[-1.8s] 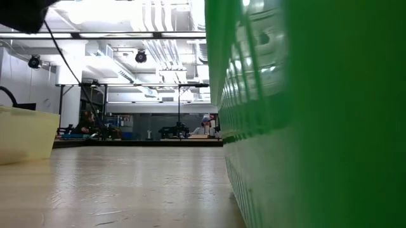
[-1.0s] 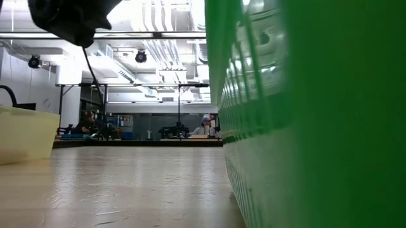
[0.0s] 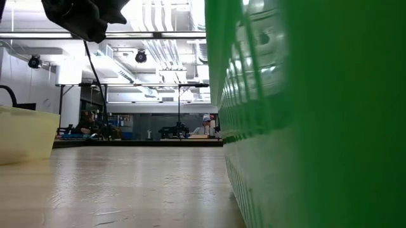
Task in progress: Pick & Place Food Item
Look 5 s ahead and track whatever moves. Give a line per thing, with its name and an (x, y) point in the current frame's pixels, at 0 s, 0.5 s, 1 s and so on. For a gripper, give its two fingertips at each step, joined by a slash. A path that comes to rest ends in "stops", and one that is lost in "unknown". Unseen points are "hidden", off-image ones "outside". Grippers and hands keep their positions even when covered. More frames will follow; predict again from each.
pink labelled bottle: hidden hidden hidden hidden hidden hidden (159, 6) (152, 23) (154, 31) (159, 25) (162, 22)
robot's left gripper: outside outside outside outside outside outside outside (171, 31)/(164, 26) (174, 40)/(166, 36) (180, 32)/(173, 28) (182, 29)/(174, 25)
robot's right gripper: outside outside outside outside outside outside outside outside outside outside/(173, 3) outside/(165, 5)

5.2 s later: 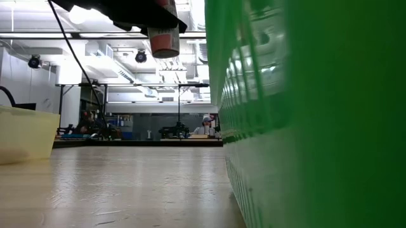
pink labelled bottle: (162, 21) (163, 20) (161, 21) (159, 23) (158, 24) (158, 24) (155, 24) (165, 19) (194, 8) hidden hidden
robot's left gripper: (182, 27)/(175, 23) (183, 27)/(176, 22) (183, 25)/(176, 21) (182, 31)/(174, 27) (183, 31)/(175, 28) (183, 31)/(175, 27) (178, 38)/(167, 33) (174, 40)/(132, 18) (167, 37)/(124, 16) (165, 42)/(122, 23) (165, 43)/(122, 23)
robot's right gripper: outside/(163, 3) outside/(163, 7) outside/(160, 7) (149, 5)/(153, 12) (149, 5)/(152, 11) (149, 4)/(152, 11) (148, 4)/(152, 10) (147, 1)/(151, 8) outside outside outside

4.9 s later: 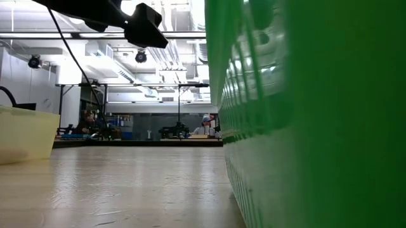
robot's left gripper: (165, 43)/(122, 23) (164, 43)/(122, 23) (165, 44)/(123, 24) (165, 44)/(123, 24) (166, 44)/(125, 25) (166, 45)/(125, 26) (167, 45)/(128, 28) (167, 46)/(129, 28) (167, 46)/(129, 28) (167, 46)/(129, 28) (170, 38)/(137, 22)
robot's right gripper: outside outside outside/(362, 0) (375, 25)/(374, 32) (383, 65)/(382, 70) (395, 75)/(394, 80) (385, 74)/(384, 79) (369, 87)/(368, 91) (369, 89)/(367, 92) (381, 80)/(372, 91) (366, 67)/(360, 77)

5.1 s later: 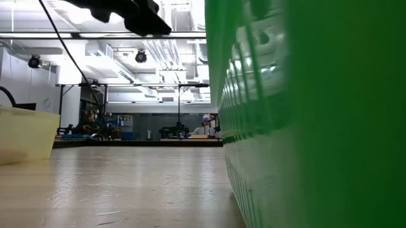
robot's left gripper: (169, 32)/(137, 14) (163, 1)/outside outside outside outside outside (83, 3)/outside (83, 17)/outside (76, 22)/outside (94, 32)/(42, 6) (116, 46)/(92, 30)
robot's right gripper: (362, 64)/(357, 74) (355, 6)/(347, 25) outside outside outside outside outside outside outside outside (335, 21)/(315, 33)

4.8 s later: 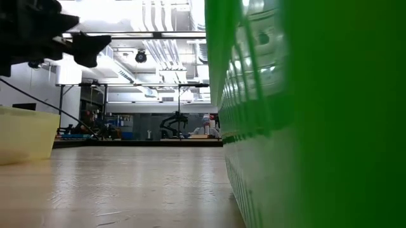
robot's left gripper: (109, 39)/(76, 21) (119, 48)/(100, 31) (104, 39)/(77, 19) (107, 50)/(85, 32) stops
robot's right gripper: (356, 10)/(330, 23) (320, 31)/(306, 41) (322, 29)/(307, 39) (316, 33)/(305, 41) (318, 57)/(306, 64) stops

